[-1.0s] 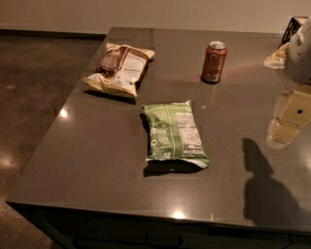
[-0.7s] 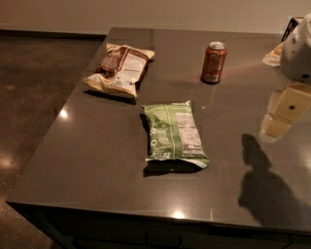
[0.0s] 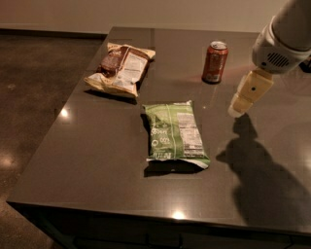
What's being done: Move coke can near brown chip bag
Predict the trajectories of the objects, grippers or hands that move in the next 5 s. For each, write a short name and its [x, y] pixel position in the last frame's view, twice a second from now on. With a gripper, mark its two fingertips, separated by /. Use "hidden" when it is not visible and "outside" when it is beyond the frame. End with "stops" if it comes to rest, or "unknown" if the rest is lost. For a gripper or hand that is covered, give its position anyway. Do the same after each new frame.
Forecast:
red coke can: [214, 63] [214, 63] [214, 63] [214, 63] [214, 63] [214, 63] [211, 63] [202, 64] [185, 65] [169, 68] [157, 68]
robot gripper: [233, 114]/[254, 56] [224, 101]/[247, 55] [215, 87]/[240, 53] [205, 76]/[231, 51] [195, 71]/[219, 51] [194, 67]/[214, 51] [195, 65]/[208, 54] [191, 64]/[199, 57] [174, 67]/[182, 59] [158, 70]/[166, 61] [147, 68]/[155, 60]

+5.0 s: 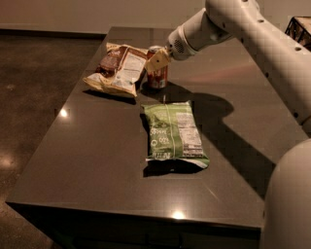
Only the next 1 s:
robot gripper: [147, 68]/[155, 60] [143, 68]/[151, 59] [141, 71]/[151, 59]

